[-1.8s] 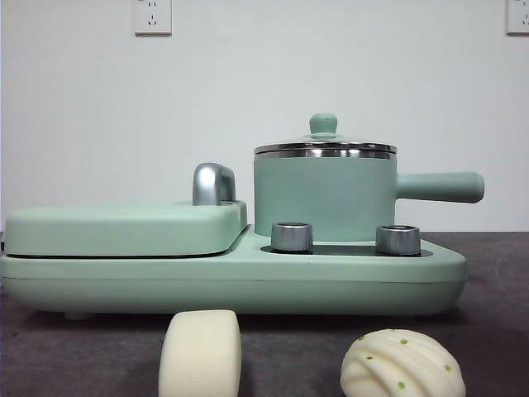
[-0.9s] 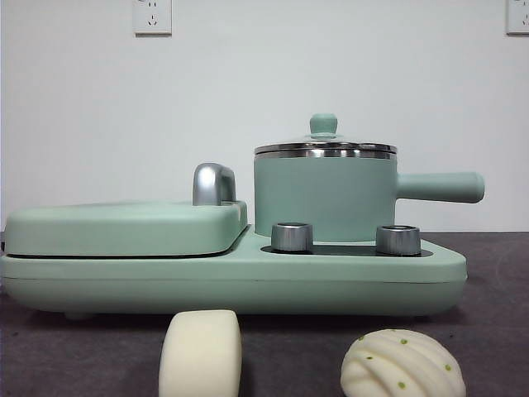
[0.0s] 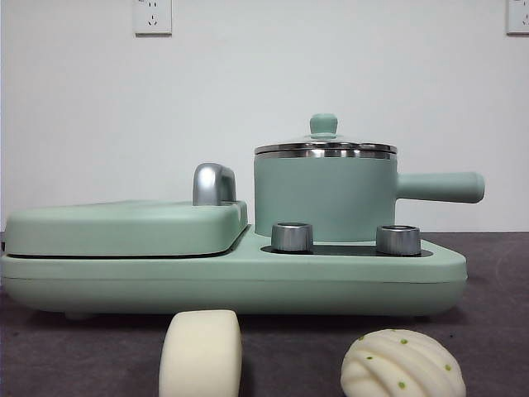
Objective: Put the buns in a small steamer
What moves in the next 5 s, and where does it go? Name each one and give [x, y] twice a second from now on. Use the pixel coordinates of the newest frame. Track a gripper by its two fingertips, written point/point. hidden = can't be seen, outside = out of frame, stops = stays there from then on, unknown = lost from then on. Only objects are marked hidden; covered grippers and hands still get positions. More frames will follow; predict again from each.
glass lid with green knob: [325, 140] [325, 140] [325, 140] [325, 140] [325, 140] [325, 140] [325, 140] [325, 140] [322, 131] [257, 95] [175, 72]
left gripper: outside [110, 36]/[141, 0] [153, 56]/[198, 0] [208, 84]/[265, 26] [253, 94]/[314, 54] [285, 120]/[345, 95] [305, 135]/[348, 121] [313, 133]/[340, 128] [309, 120]/[334, 117] [246, 81]/[269, 78] [167, 58]/[189, 56]

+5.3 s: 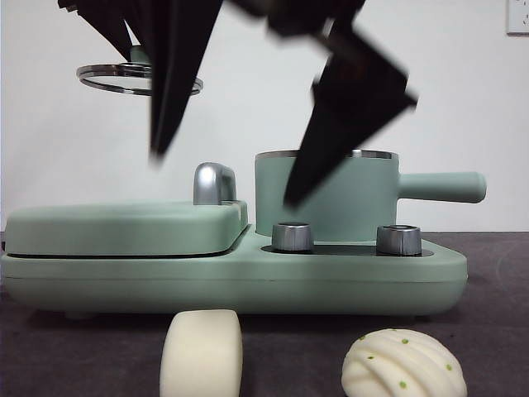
plain rectangular white bun: [200, 357] [201, 354] [237, 214] [306, 109] hidden hidden hidden hidden hidden hidden hidden
swirled bun with green flecks: [403, 371] [403, 371] [403, 371] [403, 371] [403, 371] [403, 371] [403, 371] [403, 371] [403, 371] [402, 370] [389, 289]
right gripper: [156, 158]/[290, 207] [145, 359]/[256, 349] [215, 205]/[257, 197] [295, 107]/[322, 107] [293, 163]/[323, 163] [274, 114]/[327, 126] [354, 31]/[424, 60] [424, 159]/[502, 166] [398, 307]/[487, 289] [354, 362]/[440, 338] [365, 304]/[425, 277]

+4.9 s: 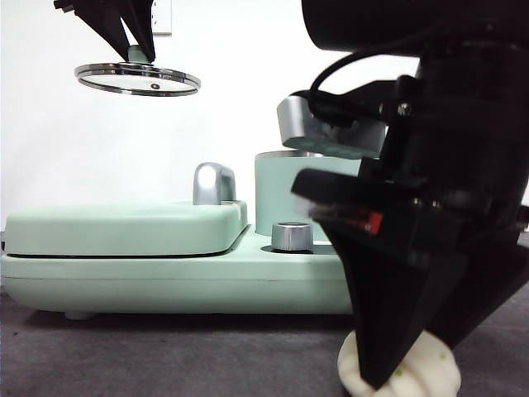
glass lid with green knob: [138, 76] [138, 76] [147, 74] [150, 74] [150, 74] [165, 72] [248, 55] [309, 37] [329, 49] [325, 97] [328, 123]
swirled bun with green flecks: [399, 368] [363, 98] [355, 140] [360, 162] hidden hidden hidden hidden hidden hidden hidden
left gripper: [130, 62]/[152, 61] [130, 62]/[152, 61] [139, 61]/[161, 60] [141, 61]/[164, 60] [141, 61]/[164, 60] [155, 59]/[179, 57] [235, 36]/[260, 33] [292, 16]/[322, 11] [310, 31]/[340, 26] [311, 83]/[337, 78] [314, 110]/[340, 105]
right gripper: [374, 387]/[438, 354] [341, 102]/[391, 92] [340, 146]/[371, 138] [342, 163]/[370, 161] [330, 155]/[370, 155] [365, 26]/[411, 36] outside outside outside outside outside

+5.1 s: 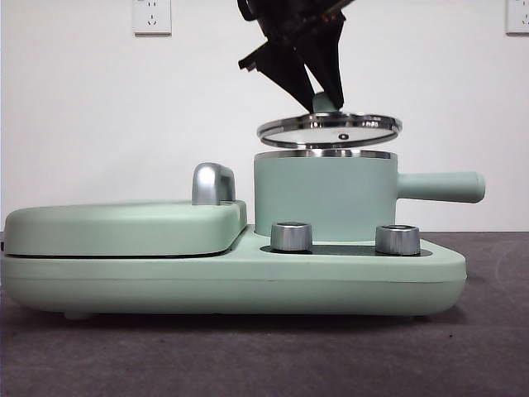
glass lid with green knob: [329, 126] [328, 131] [326, 140] stops
left gripper: [315, 113]/[341, 108] [314, 120]/[339, 115] [312, 133]/[337, 129] [294, 123]/[356, 102] outside outside outside outside outside outside outside

